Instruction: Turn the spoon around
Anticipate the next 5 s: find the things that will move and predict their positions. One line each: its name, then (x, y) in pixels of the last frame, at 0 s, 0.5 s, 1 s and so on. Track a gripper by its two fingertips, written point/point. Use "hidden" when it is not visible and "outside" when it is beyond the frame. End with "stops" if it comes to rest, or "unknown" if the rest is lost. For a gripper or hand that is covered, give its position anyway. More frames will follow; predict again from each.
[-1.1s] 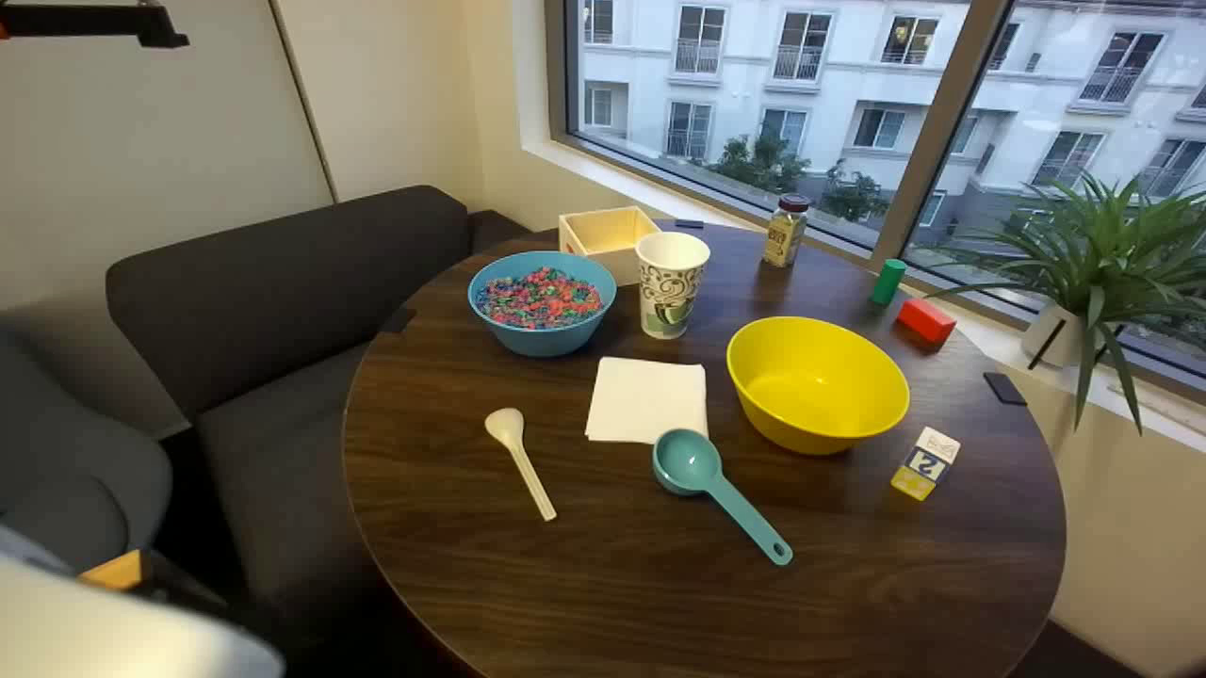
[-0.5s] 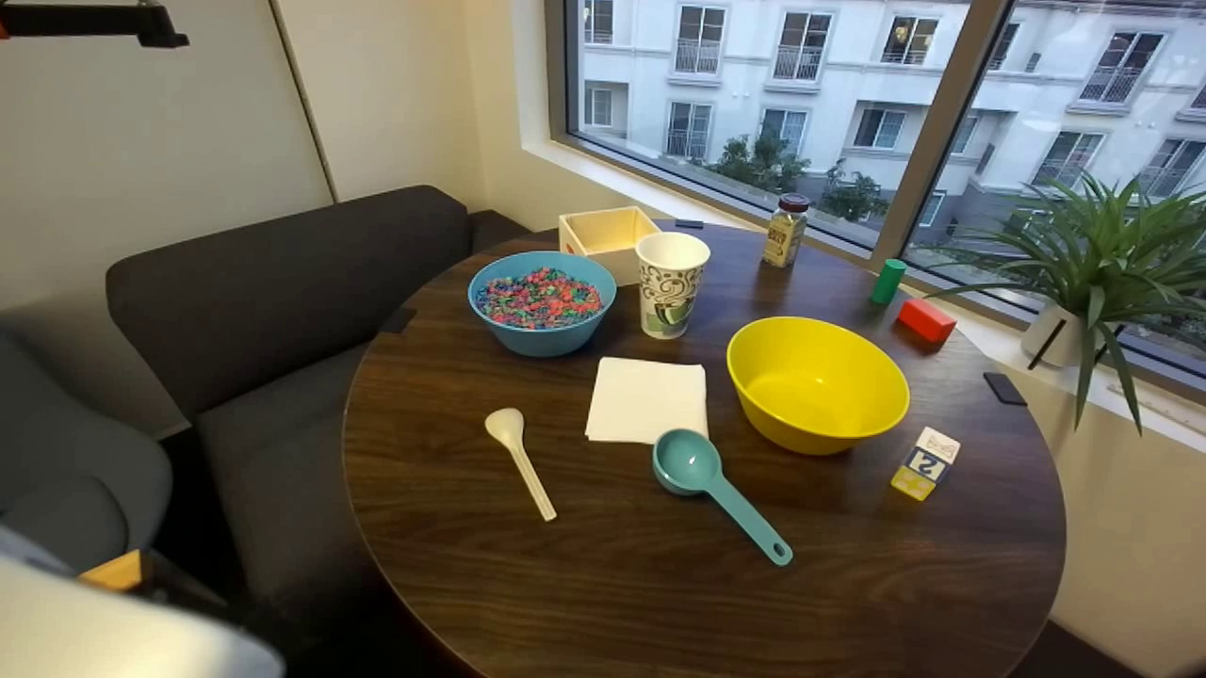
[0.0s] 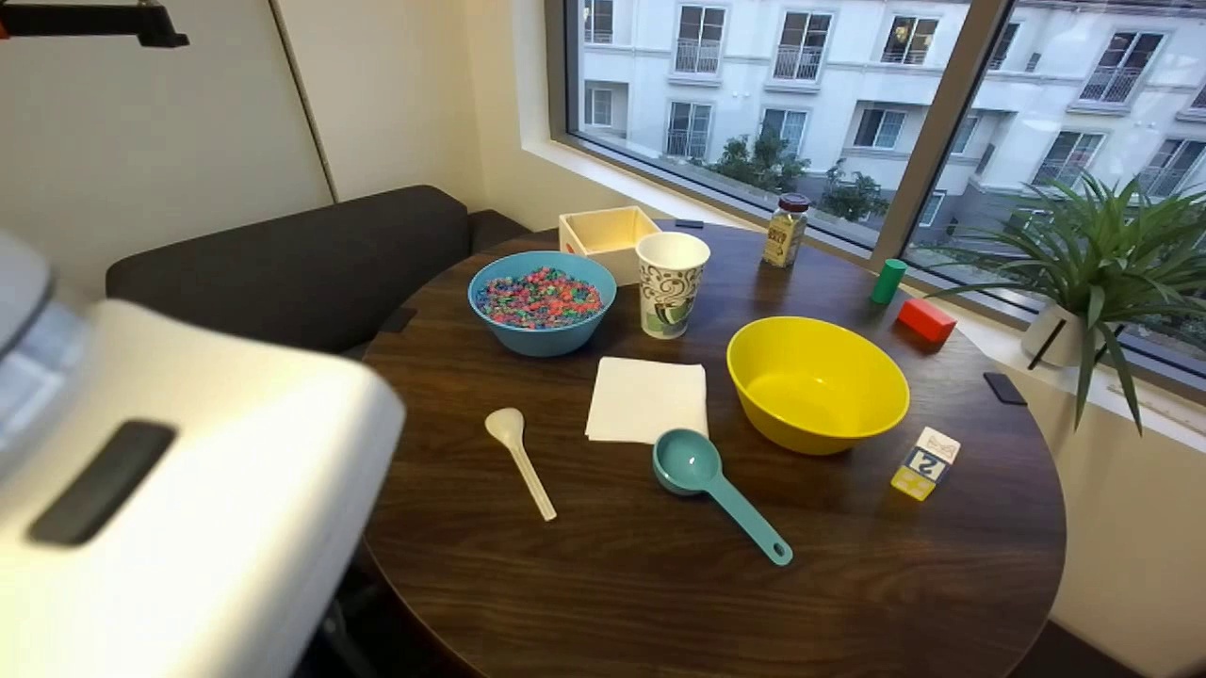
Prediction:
cream plastic spoon: (518, 458) (518, 458) (518, 458) (518, 458) (518, 458) (502, 469) (485, 480) (479, 484) (473, 492) (469, 506) (479, 514)
gripper: outside/(371, 615) (495, 586)/(449, 474) (526, 547)/(504, 445) (537, 537)/(528, 441) (541, 542)/(540, 448) (546, 535)/(550, 462) (556, 510)/(557, 491) (559, 502)/(559, 499) (559, 504)/(560, 501) (571, 529)/(571, 526) (578, 521)/(578, 518)

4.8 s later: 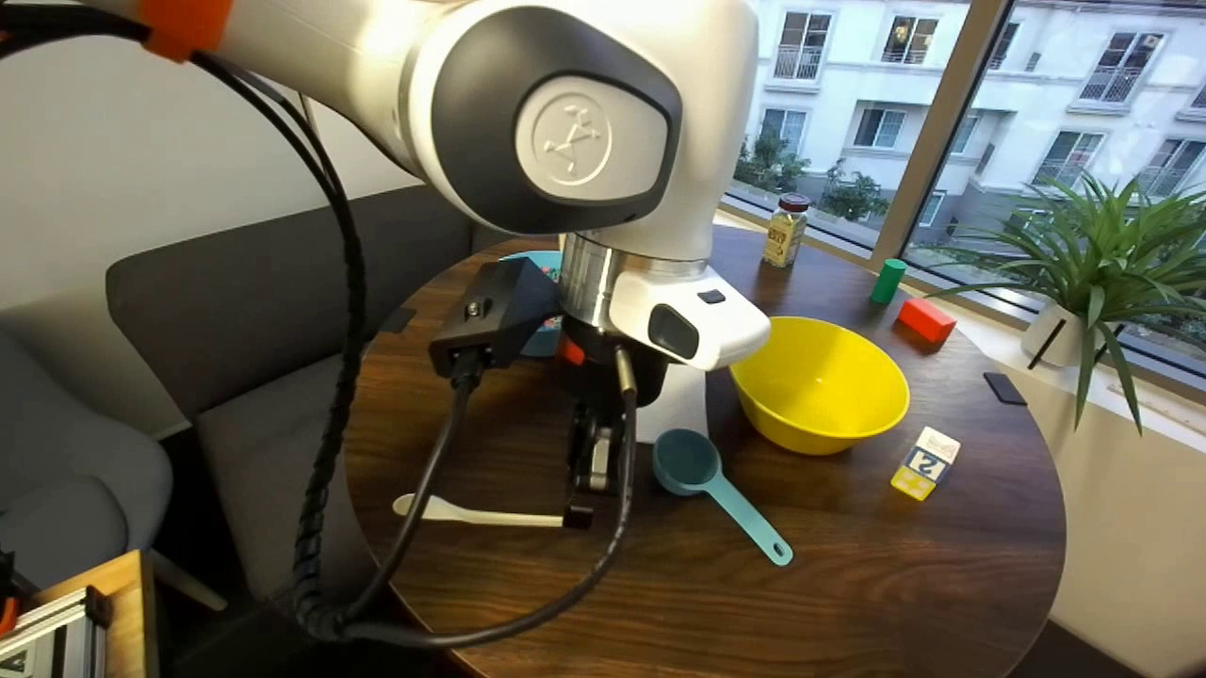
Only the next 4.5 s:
cream plastic spoon: (477, 514) (482, 514) (494, 499) (506, 482) (518, 465) stops
gripper: (578, 528)/(578, 525) (584, 511)/(584, 509) (609, 498)/(608, 496) (610, 480)/(609, 479) (610, 467)/(607, 463) (625, 466)/(606, 443) (626, 429)/(601, 397) (578, 393)/(565, 353) (541, 372)/(540, 319) (522, 369)/(526, 310)

